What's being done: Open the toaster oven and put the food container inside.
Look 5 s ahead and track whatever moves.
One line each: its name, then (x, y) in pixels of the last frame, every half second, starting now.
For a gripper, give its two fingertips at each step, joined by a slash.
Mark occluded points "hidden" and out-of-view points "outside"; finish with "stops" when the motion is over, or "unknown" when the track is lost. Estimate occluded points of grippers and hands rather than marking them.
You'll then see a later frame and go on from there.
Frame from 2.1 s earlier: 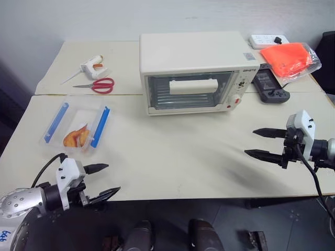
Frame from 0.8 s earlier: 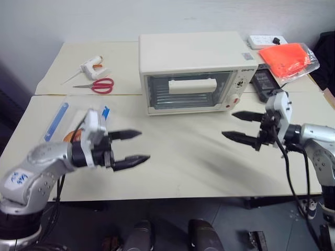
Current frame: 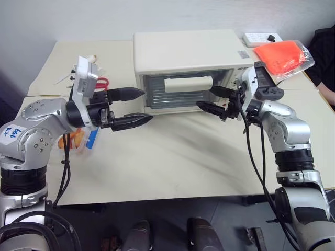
clear food container with blue clips: (72, 128) (72, 128) (72, 128) (75, 126) (80, 123) (80, 123) (81, 123) (82, 122) (83, 124) (101, 129) (135, 132)
glass oven door with white handle: (185, 89) (186, 95) (187, 103) (190, 115) (193, 131) stops
white toaster oven: (190, 71) (190, 71) (190, 71) (194, 71) (199, 72) stops
left gripper: (145, 93)/(153, 117) (148, 89)/(154, 103) (155, 86)/(157, 89) (162, 110)/(163, 112) (169, 135)/(170, 138) (149, 132)/(155, 134) (82, 117)/(99, 123) (65, 133)/(70, 138) (71, 136)/(75, 140) (76, 133)/(79, 136) (106, 123)/(107, 125)
right gripper: (208, 89)/(196, 103) (206, 98)/(192, 113) (206, 110)/(191, 124) (230, 115)/(216, 132) (260, 119)/(247, 142) (239, 108)/(230, 133) (223, 103)/(220, 130) (218, 100)/(215, 126) (222, 101)/(217, 126) (228, 103)/(221, 127) (238, 107)/(230, 129)

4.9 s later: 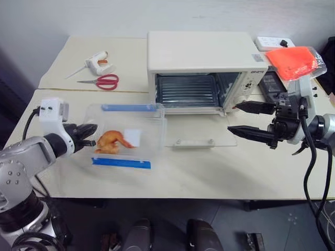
clear food container with blue clips: (126, 134) (172, 124) (183, 122) (184, 128) (184, 128) (184, 128) (186, 116) (181, 96) (179, 86) (181, 87) (183, 87)
glass oven door with white handle: (193, 131) (193, 131) (193, 131) (193, 131) (193, 131) (193, 131) (191, 131) (184, 130) (180, 127) stops
white toaster oven: (199, 72) (199, 72) (199, 72) (199, 72) (199, 72) (199, 72) (199, 72) (191, 70) (187, 68) (189, 68) (192, 69)
left gripper: (96, 125)/(97, 127) (142, 113)/(143, 116) (155, 111)/(156, 114) (164, 104)/(165, 107) (142, 75)/(150, 79) (141, 150)/(143, 153) (162, 140)/(163, 142) (168, 114)/(169, 116) (169, 96)/(170, 98) (151, 101)/(157, 114) (111, 96)/(121, 118)
right gripper: (235, 106)/(227, 128) (250, 111)/(240, 134) (255, 116)/(241, 138) (261, 118)/(246, 139) (261, 121)/(250, 138) (213, 164)/(212, 166) (212, 139)/(212, 141) (207, 111)/(206, 113) (205, 95)/(205, 97) (222, 111)/(221, 113) (237, 141)/(224, 153)

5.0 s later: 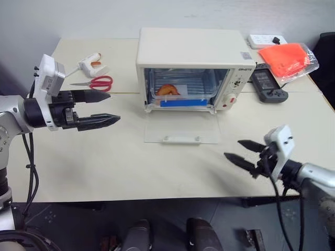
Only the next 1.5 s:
glass oven door with white handle: (181, 128) (181, 128) (181, 108) (185, 87)
left gripper: (111, 96)/(121, 118) (107, 87)/(117, 112) (108, 84)/(119, 109) (110, 86)/(120, 110)
right gripper: (237, 141)/(224, 153) (216, 147)/(215, 149) (218, 110)/(217, 112) (256, 107)/(248, 116)

